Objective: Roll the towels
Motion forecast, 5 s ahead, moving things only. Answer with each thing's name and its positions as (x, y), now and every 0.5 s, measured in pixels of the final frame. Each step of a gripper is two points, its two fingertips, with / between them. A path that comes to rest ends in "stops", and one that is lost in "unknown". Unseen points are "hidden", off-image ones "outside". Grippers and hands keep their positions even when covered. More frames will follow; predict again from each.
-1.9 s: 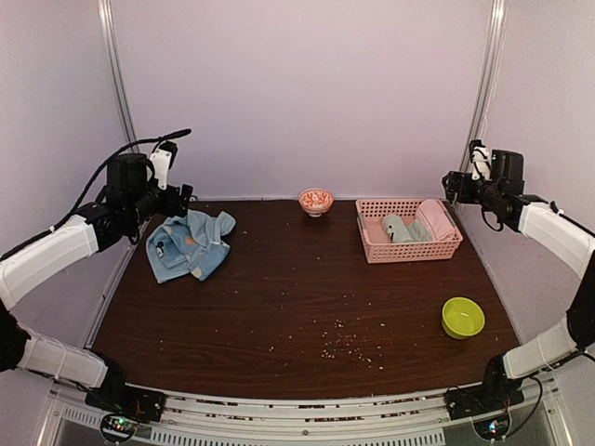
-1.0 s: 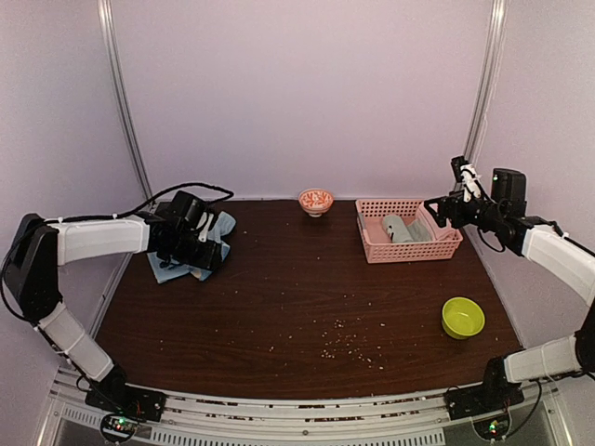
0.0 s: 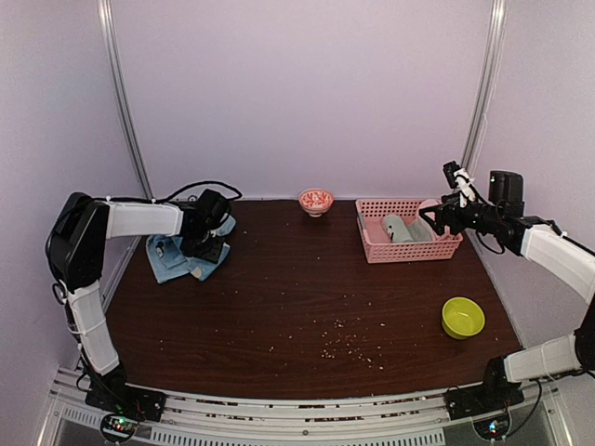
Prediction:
blue polka-dot towel: (194, 243) (194, 243) (194, 243) (194, 243) (192, 226) (190, 152) (307, 273) (263, 309) (263, 310) (265, 312) (261, 304)
robot's left gripper: (196, 250)/(214, 255) (197, 258)/(205, 260) (200, 259)/(212, 263) (202, 263)/(209, 265) (197, 231)/(198, 231) (192, 61)/(193, 61) (298, 216)/(298, 217) (199, 271)/(217, 280) (204, 284)/(222, 286) (213, 291)/(219, 292) (216, 281)/(217, 281)
robot's right gripper: (419, 212)/(441, 199) (418, 217)/(440, 204) (418, 220)/(439, 207) (417, 220)/(439, 207) (417, 222)/(438, 208) (418, 222)/(438, 208) (420, 213)/(437, 200) (359, 247)/(366, 231) (321, 292)/(327, 274) (331, 304)/(336, 291) (325, 321)/(329, 304)

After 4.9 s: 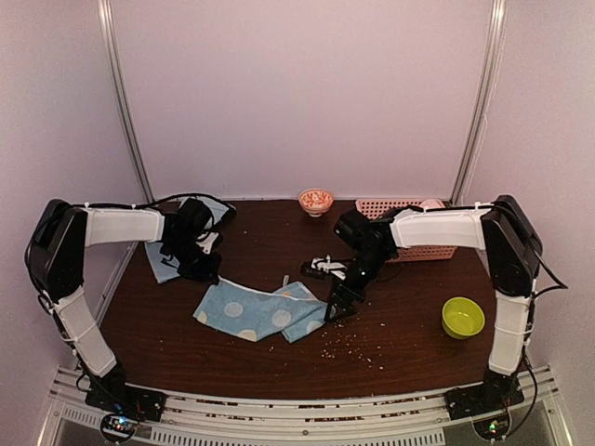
blue polka-dot towel: (260, 311) (265, 250) (272, 222) (284, 248) (295, 274) (298, 291) (288, 293) (278, 290) (282, 290) (287, 297) (285, 303)
robot's left gripper: (217, 283)/(217, 283) (211, 236)/(211, 237) (199, 270)/(208, 272) (212, 282)/(219, 285) (231, 324)/(239, 334) (229, 327)/(230, 329) (228, 270)/(229, 270) (214, 257)/(214, 257) (190, 236)/(190, 236) (202, 252)/(202, 252) (212, 253)/(212, 253)
robot's right gripper: (326, 321)/(330, 302) (324, 265)/(324, 265) (365, 315)/(366, 281) (387, 259)/(395, 243) (378, 271)/(384, 260) (376, 276)/(381, 267) (378, 266)/(382, 259) (365, 277)/(369, 270) (373, 264)/(373, 264) (393, 288)/(399, 283) (372, 330)/(371, 322)

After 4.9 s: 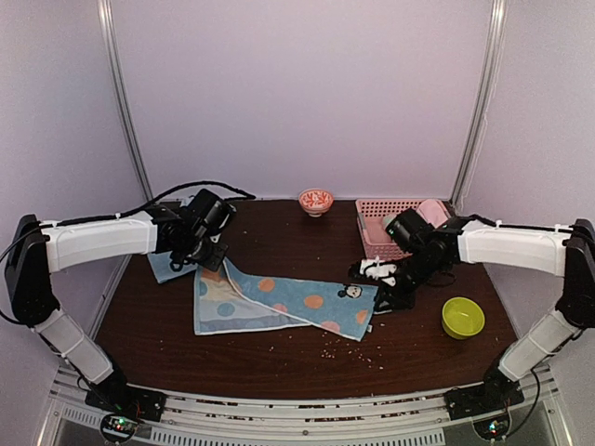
blue polka-dot towel: (285, 303) (285, 303) (285, 303) (285, 303) (291, 298) (300, 270) (308, 274) (314, 324) (314, 311) (314, 303) (314, 303)
robot's left gripper: (211, 253)/(211, 253) (212, 257)/(212, 257) (213, 259)/(213, 259) (214, 260)/(214, 260) (211, 263)/(211, 263) (200, 221)/(200, 221) (186, 233)/(186, 233) (210, 269)/(211, 269) (223, 263)/(223, 263) (225, 265)/(227, 266) (227, 277)/(229, 278)
robot's right gripper: (376, 308)/(377, 300) (362, 345)/(359, 336) (360, 343)/(357, 333) (356, 344)/(353, 334) (361, 322)/(361, 322) (397, 204)/(398, 204) (433, 244)/(433, 244) (405, 273)/(405, 273) (398, 257)/(398, 257) (398, 257)/(399, 257) (404, 264)/(407, 260)

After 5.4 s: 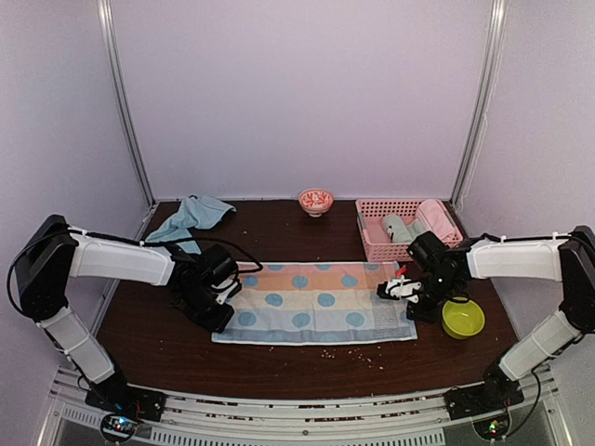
blue polka-dot towel: (314, 304) (309, 312) (304, 320) (299, 328) (299, 328) (299, 328) (299, 328) (303, 321) (308, 313) (311, 323) (314, 329)
robot's left gripper: (222, 330)/(222, 331) (223, 338)/(224, 338) (201, 358)/(202, 358) (183, 280)/(201, 280) (193, 277)/(210, 277) (196, 284)/(210, 283) (205, 285)/(208, 285) (209, 280)/(210, 280) (209, 266)/(209, 266) (202, 290)/(202, 290) (199, 306)/(200, 306)
robot's right gripper: (408, 318)/(408, 316) (407, 332)/(407, 330) (420, 348)/(419, 345) (397, 276)/(401, 268) (384, 288)/(390, 282) (382, 283)/(388, 277) (380, 281)/(383, 279) (386, 275)/(386, 275) (396, 258)/(396, 258) (404, 279)/(405, 279) (409, 301)/(409, 301)

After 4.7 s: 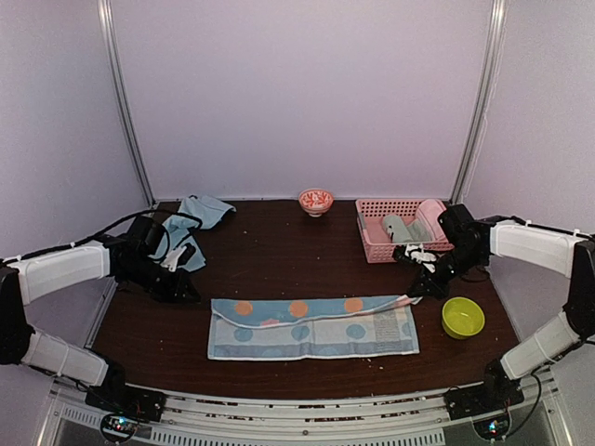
blue polka-dot towel: (313, 329) (314, 330) (314, 330) (314, 330) (314, 330) (314, 333) (314, 335) (316, 337) (320, 339) (324, 342) (328, 344)
robot's left gripper: (199, 299)/(199, 299) (196, 313)/(206, 312) (211, 329)/(220, 328) (217, 332)/(218, 331) (215, 320)/(215, 320) (205, 329)/(205, 329) (205, 337)/(205, 337) (208, 348)/(209, 348) (215, 347)/(215, 347) (219, 357)/(220, 357) (223, 350)/(223, 350)
robot's right gripper: (408, 293)/(408, 293) (409, 302)/(409, 301) (408, 302)/(408, 302) (407, 302)/(407, 302) (410, 298)/(410, 297) (418, 306)/(418, 306) (415, 329)/(415, 329) (416, 338)/(416, 338) (420, 328)/(420, 327) (427, 344)/(426, 344) (428, 348)/(428, 348)

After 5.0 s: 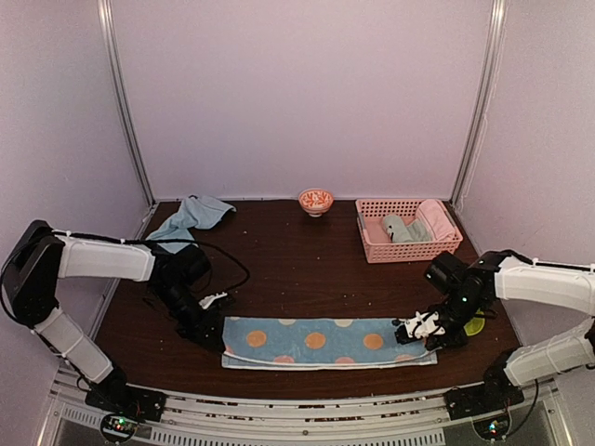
blue polka-dot towel: (328, 344) (333, 346) (333, 351) (333, 351) (326, 341) (317, 329) (303, 308) (300, 304) (303, 303) (316, 307) (321, 307)
robot's left gripper: (223, 350)/(223, 350) (228, 349)/(229, 349) (219, 368)/(226, 368) (244, 321)/(244, 321) (246, 335)/(246, 335) (231, 317)/(231, 317) (217, 292)/(217, 292) (224, 294)/(224, 294) (220, 321)/(220, 321) (228, 336)/(228, 336) (231, 289)/(241, 292)
robot's right gripper: (428, 348)/(428, 348) (433, 341)/(433, 341) (448, 360)/(443, 350) (427, 324)/(425, 318) (409, 327)/(409, 324) (393, 305)/(393, 303) (369, 277)/(371, 272) (377, 273)/(379, 269) (390, 300)/(392, 297) (403, 292)/(406, 288) (405, 279)/(413, 270)

